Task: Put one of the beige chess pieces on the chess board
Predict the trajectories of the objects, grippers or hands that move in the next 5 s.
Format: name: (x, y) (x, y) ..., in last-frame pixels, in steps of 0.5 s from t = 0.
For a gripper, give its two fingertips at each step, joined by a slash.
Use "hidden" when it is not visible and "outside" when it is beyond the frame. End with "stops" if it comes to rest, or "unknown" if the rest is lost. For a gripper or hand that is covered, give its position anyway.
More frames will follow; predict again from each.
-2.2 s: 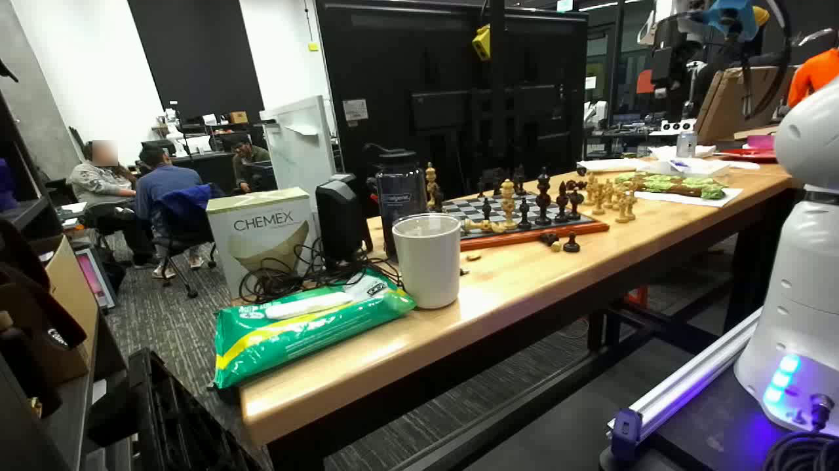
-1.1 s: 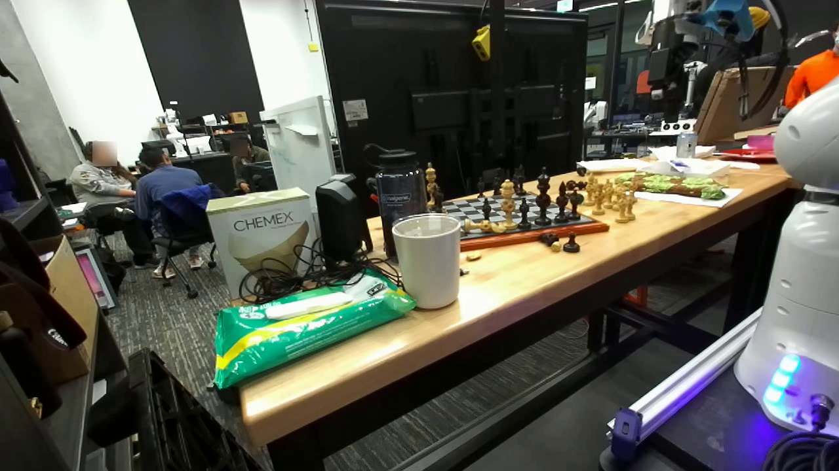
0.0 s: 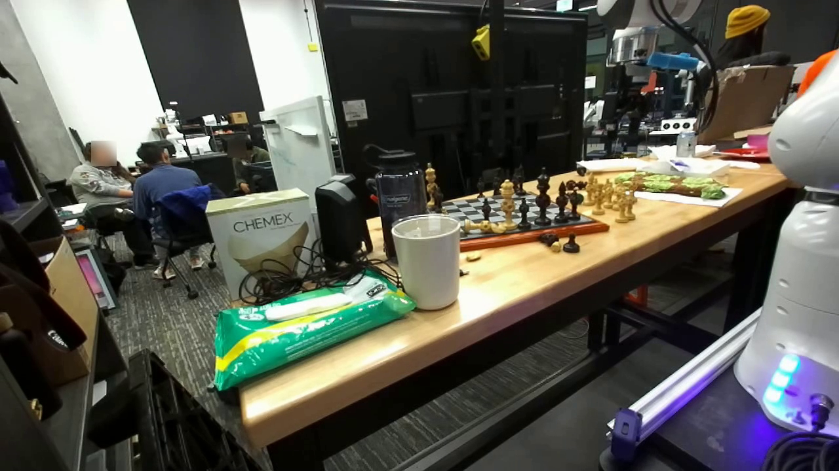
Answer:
gripper: (631, 139)/(612, 142) (625, 145)/(606, 149) (616, 167)/(597, 172) (614, 179)/(595, 185) (608, 183)/(593, 187) (601, 188)/(598, 189) (601, 192)/(601, 192) (598, 185)/(590, 188) (599, 176)/(582, 182) (607, 182)/(588, 188) (604, 191)/(594, 194)

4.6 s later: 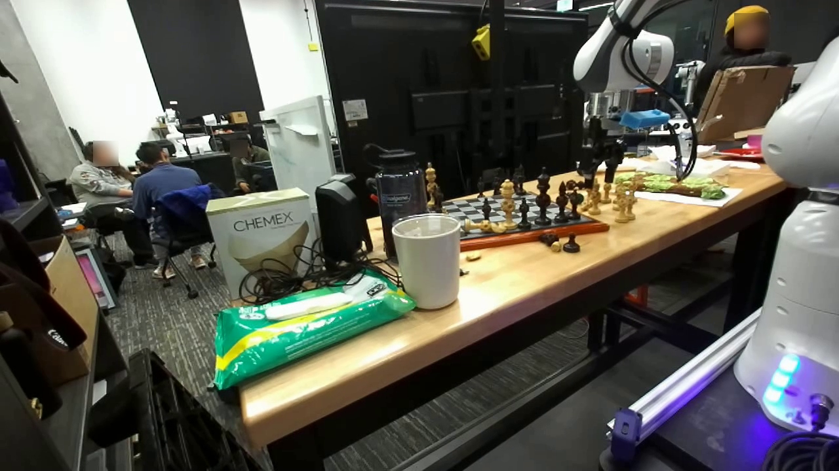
beige chess piece: (594, 198) (594, 198) (593, 190) (584, 179) (575, 179) (572, 186) (573, 193) (573, 197) stops
gripper: (607, 184)/(589, 190) (602, 192)/(594, 194) (598, 184)/(595, 186) (590, 162)/(586, 164) (577, 160)/(575, 162) (576, 170)/(574, 171) (578, 179)/(576, 180) (576, 183)/(574, 184) (571, 186)/(570, 187) stops

